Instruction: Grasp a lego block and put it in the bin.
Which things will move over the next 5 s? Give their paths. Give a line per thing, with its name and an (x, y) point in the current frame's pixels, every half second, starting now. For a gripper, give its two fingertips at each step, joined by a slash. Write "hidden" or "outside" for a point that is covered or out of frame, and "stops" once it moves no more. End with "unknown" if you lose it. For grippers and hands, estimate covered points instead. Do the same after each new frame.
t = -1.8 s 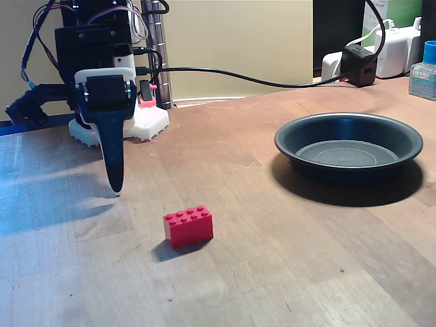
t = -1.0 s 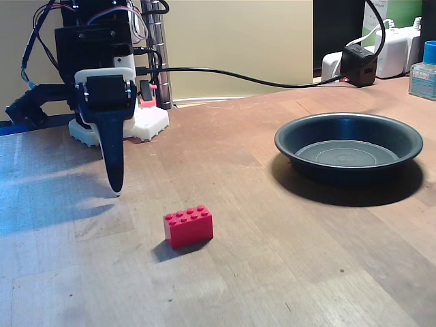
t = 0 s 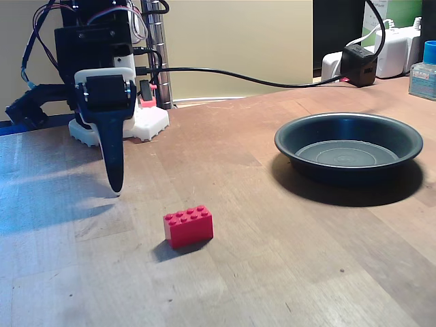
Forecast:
red lego block: (188, 227) (188, 227) (188, 227) (188, 227) (188, 227) (188, 227) (188, 227) (186, 225) (178, 214) (185, 200) (235, 158)
black and white gripper: (116, 191)/(118, 194) (116, 191)/(118, 194) (127, 178)/(126, 177) (140, 161)/(136, 155) (159, 169)/(153, 160) (180, 191)/(162, 172) (195, 214)/(168, 185) (201, 231)/(175, 202) (188, 224)/(174, 205) (194, 214)/(182, 194) (241, 171)/(234, 156)

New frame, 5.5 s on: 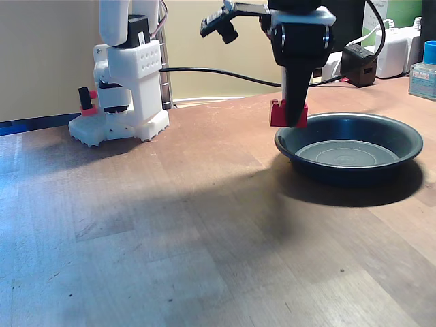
red lego block: (289, 114) (318, 123) (337, 138) (340, 153) stops
black and white gripper: (292, 126)/(289, 115) (321, 135)/(318, 124) (340, 147)/(337, 134) (339, 141)/(333, 123) (313, 101)/(303, 90) (221, 123)/(213, 116) (144, 155)/(140, 151) (137, 172)/(135, 171) (131, 189)/(131, 192) (126, 195)/(128, 199) (124, 195)/(126, 198)

